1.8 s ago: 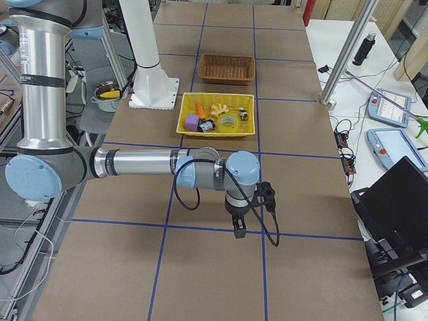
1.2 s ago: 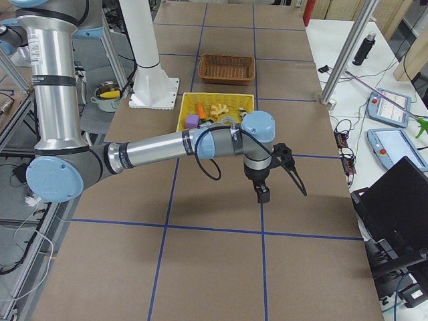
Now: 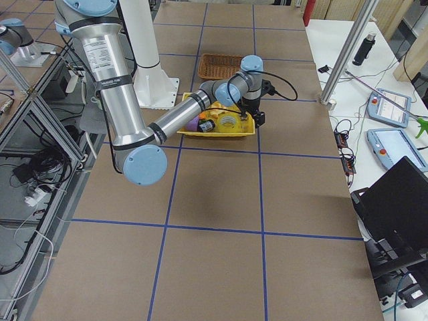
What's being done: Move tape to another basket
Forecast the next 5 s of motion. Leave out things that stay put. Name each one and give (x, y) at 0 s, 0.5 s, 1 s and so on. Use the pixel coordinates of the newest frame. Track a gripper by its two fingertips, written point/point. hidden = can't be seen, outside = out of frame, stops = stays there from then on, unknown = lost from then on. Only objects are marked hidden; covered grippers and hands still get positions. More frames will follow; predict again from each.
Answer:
yellow tape roll: (228, 124) (228, 124) (228, 124) (235, 121) (249, 115) (251, 96) (251, 76) (251, 56) (250, 50) (248, 46) (246, 42)
robot's left gripper: outside outside outside outside outside outside outside/(257, 1) (259, 19)/(251, 16) (255, 29)/(246, 26) (251, 35)/(242, 31) (247, 40)/(240, 37)
robot's right gripper: (241, 117)/(253, 127) (231, 119)/(243, 128) (229, 124)/(237, 131) (236, 126)/(239, 127) (258, 112)/(261, 113) (263, 92)/(265, 95) (257, 73)/(259, 75) (251, 60)/(253, 63) (246, 54)/(248, 57) (245, 48)/(247, 51) (245, 46)/(246, 49)

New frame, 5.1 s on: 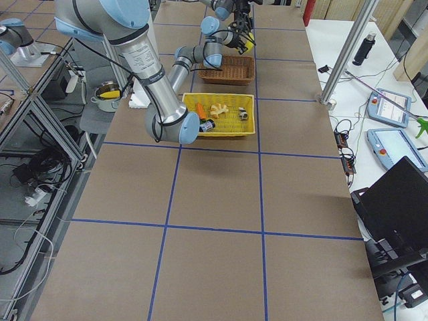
yellow tape roll: (246, 41) (246, 39) (245, 39) (241, 49) (236, 60) (234, 66) (235, 68) stops
robot's left gripper: (246, 41)/(240, 38) (248, 40)/(244, 38) (247, 41)/(245, 38) (242, 46)/(242, 44) (236, 62)/(237, 59) (235, 68)/(235, 66) (243, 59)/(242, 56) (262, 37)/(260, 36) (271, 12)/(268, 16) outside outside
robot's right gripper: (245, 46)/(246, 49) (235, 41)/(242, 52) (247, 62)/(254, 76) (274, 108)/(281, 123) (282, 154)/(290, 172) (275, 182)/(284, 202) (274, 184)/(283, 205) (271, 188)/(279, 210) (257, 205)/(263, 229) (254, 208)/(259, 232) (252, 210)/(257, 234)

